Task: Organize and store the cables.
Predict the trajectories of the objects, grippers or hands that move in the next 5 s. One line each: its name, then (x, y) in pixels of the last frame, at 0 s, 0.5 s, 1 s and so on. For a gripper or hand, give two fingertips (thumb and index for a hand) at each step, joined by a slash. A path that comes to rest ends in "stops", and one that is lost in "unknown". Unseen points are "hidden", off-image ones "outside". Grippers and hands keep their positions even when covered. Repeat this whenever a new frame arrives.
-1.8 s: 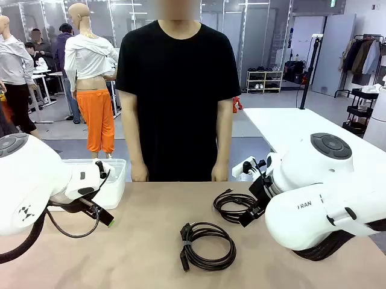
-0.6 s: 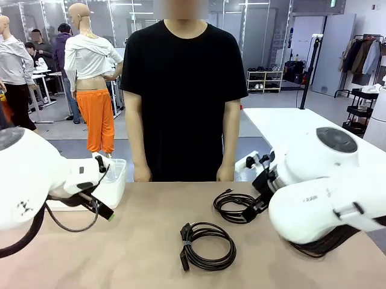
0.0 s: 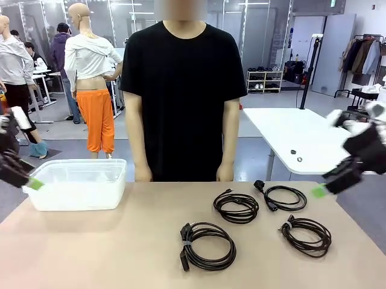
coiled black power cord with round plug: (282, 197) (282, 197) (282, 197) (282, 197) (281, 197) (272, 187) (250, 147) (235, 127) (232, 119) (242, 113) (253, 106)
hand on the left: (150, 185)/(145, 193) (148, 185)/(144, 193) (148, 185)/(144, 193) (151, 184)/(146, 192) (158, 184)/(154, 192) (188, 182)/(184, 189) (230, 159)/(231, 166) (246, 121)/(254, 132) (246, 120)/(247, 131) (255, 113)/(258, 121) (266, 107)/(268, 114)
hand on the right: (218, 184)/(222, 192) (214, 182)/(218, 190) (213, 178)/(216, 182) (235, 184)/(244, 185) (256, 190)/(271, 191) (252, 180)/(264, 184) (248, 135)/(256, 138) (238, 115)/(248, 119) (238, 113)/(252, 110) (248, 109)/(260, 105) (258, 102)/(268, 101)
robot's left gripper: (41, 187)/(32, 171) outside outside outside outside outside outside (43, 186)/(39, 170) (130, 211)/(115, 194) (184, 243)/(161, 224) (189, 242)/(166, 223)
robot's right gripper: (325, 179)/(313, 193) outside outside stops

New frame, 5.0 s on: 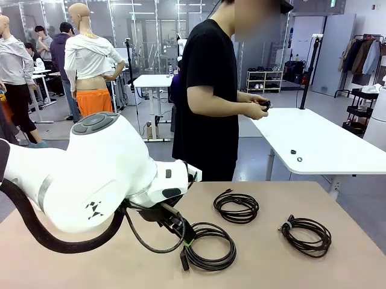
large coiled black cable with grey tie: (209, 246) (209, 246) (209, 246) (209, 246) (209, 246) (210, 246) (209, 233) (191, 213) (177, 198) (167, 192) (115, 165)
coiled black power cord with round plug: (253, 106) (254, 104) (250, 103) (251, 102) (252, 102) (253, 102) (259, 101) (263, 106) (266, 109) (264, 108) (248, 110)
hand on the left: (266, 107)/(268, 114) (270, 103)/(273, 110) (264, 99)/(267, 104) (267, 98)/(270, 103) (270, 97)/(272, 101) (273, 102)/(275, 105) (292, 149)/(296, 151) (285, 120)/(288, 123) (279, 95)/(282, 100) (270, 93)/(276, 101) (254, 97)/(259, 105)
hand on the right: (258, 102)/(268, 101) (261, 98)/(270, 101) (256, 97)/(263, 101) (258, 97)/(264, 101) (259, 96)/(265, 100) (261, 97)/(266, 101) (262, 99)/(268, 96) (265, 97)/(271, 98) (267, 96)/(274, 98) (265, 93)/(274, 95) (257, 95)/(265, 101)
robot's left gripper: (189, 242)/(166, 223) (190, 241)/(165, 225) (195, 240)/(167, 235) (202, 242)/(173, 242) (198, 247)/(178, 249) (193, 248)/(183, 249) (187, 226)/(183, 226) (161, 190)/(156, 189) (160, 192)/(155, 191) (157, 189)/(152, 188) (104, 157)/(100, 157)

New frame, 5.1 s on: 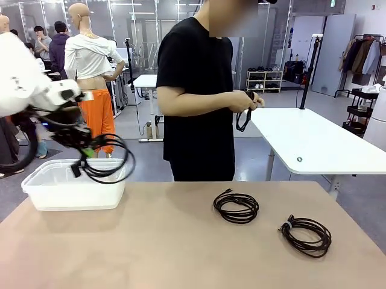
large coiled black cable with grey tie: (104, 159) (92, 160) (84, 163) (79, 176) (75, 187) stops
coiled black power cord with round plug: (245, 110) (237, 110) (231, 110) (238, 110) (245, 111) (249, 113) (251, 114) (251, 113) (250, 113) stops
dark grey velcro cable tie: hidden hidden (235, 111) hidden hidden hidden hidden hidden hidden (250, 115) (249, 114)
hand on the left: (250, 98)/(256, 105) (241, 101)/(244, 107) (233, 104)/(235, 109) (244, 104)/(247, 110) (253, 102)/(256, 108) (259, 104)/(265, 105) (262, 104)/(270, 99) (254, 108)/(264, 105) (250, 111)/(261, 110) (249, 110)/(261, 112) (249, 110)/(260, 114)
hand on the right: (255, 95)/(264, 102) (244, 98)/(251, 108) (236, 100)/(240, 113) (244, 101)/(247, 113) (253, 102)/(257, 112) (258, 105)/(262, 114) (261, 107)/(265, 115) (259, 105)/(263, 114) (257, 104)/(260, 114) (255, 106)/(258, 117) (256, 106)/(255, 120)
robot's left gripper: (91, 155)/(87, 155) (59, 157)/(55, 157) (72, 160)/(68, 160) (71, 169)/(66, 168) (75, 166)/(58, 165) (76, 165)/(57, 164) (77, 165)/(57, 164) (77, 165)/(57, 164) (60, 154)/(45, 150) (17, 173)/(10, 165) (1, 197)/outside

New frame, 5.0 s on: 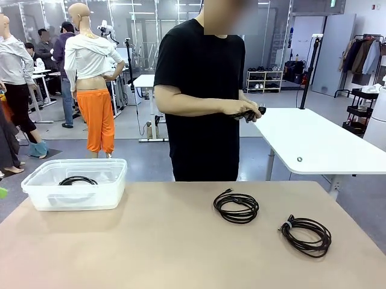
coiled black power cord with round plug: (248, 114) (249, 114) (252, 111) (258, 108) (262, 112) (264, 114) (250, 129) (235, 143) (223, 163) (219, 198) (214, 232)
dark grey velcro cable tie: (249, 114) (252, 114) (254, 113) hidden hidden hidden hidden hidden (228, 165) (223, 204) (218, 244)
hand on the left: (249, 110)/(260, 114) (251, 108)/(260, 110) (257, 105)/(264, 108) (267, 104)/(269, 111) (270, 105)/(271, 112) (273, 107)/(272, 114) (254, 123)/(252, 130) (235, 139)/(232, 145) (221, 157)/(218, 165) (215, 185)/(212, 196) (208, 214)/(205, 227)
hand on the right: (256, 106)/(255, 120) (258, 106)/(258, 120) (261, 103)/(263, 115) (268, 100)/(271, 110) (272, 103)/(274, 114) (274, 108)/(273, 120) (260, 124)/(262, 133) (246, 140)/(251, 146) (240, 152)/(245, 157) (245, 151)/(250, 157) (250, 151)/(255, 158)
robot's left gripper: (1, 197)/outside outside stops

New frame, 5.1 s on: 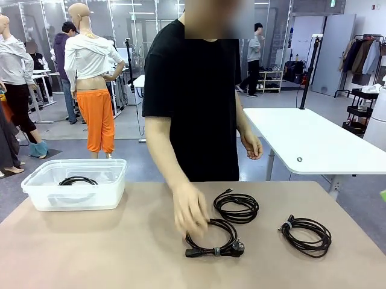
coiled black power cord with round plug: (213, 239) (213, 239) (213, 239) (213, 239) (213, 239) (213, 239) (213, 239) (213, 239) (206, 231) (177, 231) (159, 242)
thin coiled black cable: (236, 207) (236, 207) (236, 207) (236, 207) (236, 207) hidden hidden (270, 119) hidden hidden hidden
dark grey velcro cable tie: (217, 252) (217, 252) (217, 252) (217, 252) (217, 252) (217, 252) (217, 252) (217, 251) (207, 236) (177, 234) (158, 248)
hand on the left: (207, 220)/(204, 233) (223, 167)/(221, 174) (226, 162)/(224, 168) (233, 171)/(229, 178) (237, 188)/(233, 196) (245, 173)/(243, 181) (259, 140)/(258, 148) (272, 116)/(274, 124) (263, 122)/(264, 129) (266, 118)/(268, 125) (271, 114)/(273, 121)
hand on the right: (251, 151)/(256, 158) (244, 158)/(247, 163) (250, 158)/(253, 164) outside outside outside (268, 138)/(270, 145) (276, 117)/(275, 127) (275, 120)/(277, 127) outside outside
robot's right gripper: outside/(384, 196) (320, 184)/(316, 204) (259, 198)/(261, 222) (230, 228)/(234, 253) (220, 235)/(225, 261) (217, 240)/(221, 265) (215, 246)/(218, 261) (215, 251)/(216, 253) (208, 235)/(208, 239) (177, 229)/(176, 233) (156, 249)/(155, 253)

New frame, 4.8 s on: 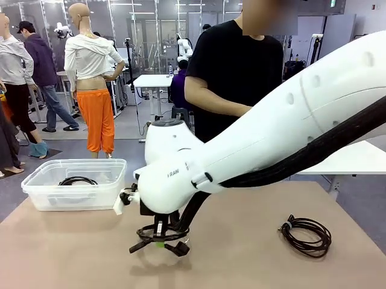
coiled black power cord with round plug: (161, 238) (157, 247) stops
thin coiled black cable: hidden hidden hidden hidden (265, 117) (264, 119) (266, 118) (266, 116) (266, 111) (263, 109) (247, 110)
dark grey velcro cable tie: (160, 243) (156, 256) stops
grey velcro cable tie: hidden hidden hidden hidden hidden (300, 160) (300, 160) (300, 160) (300, 160) hidden (252, 102)
hand on the left: (270, 114)/(272, 121) (272, 113)/(274, 120) (274, 113)/(276, 119) (275, 112)/(277, 118) (278, 114)/(282, 119) (274, 116)/(278, 120) (286, 127)/(287, 133) (296, 141)/(297, 147) (297, 152)/(301, 155) (281, 122)/(281, 127) (252, 100)/(251, 105)
hand on the right: outside outside outside (277, 111)/(279, 120) (282, 113)/(280, 122) (279, 114)/(277, 123) (277, 115)/(281, 120) (275, 114)/(284, 117) (274, 107)/(282, 109) (273, 102)/(278, 106) (256, 103)/(255, 109)
robot's left gripper: outside outside outside outside outside outside (36, 205)/(41, 184) (73, 222)/(82, 196) (98, 239)/(107, 212) (97, 237)/(106, 210) (106, 238)/(116, 210)
robot's right gripper: (160, 242)/(160, 246) (157, 249)/(155, 256) (165, 234)/(158, 251) (200, 214)/(192, 235) (274, 193)/(267, 212) (330, 187)/(331, 205) (362, 204)/(376, 232) (382, 214)/outside stops

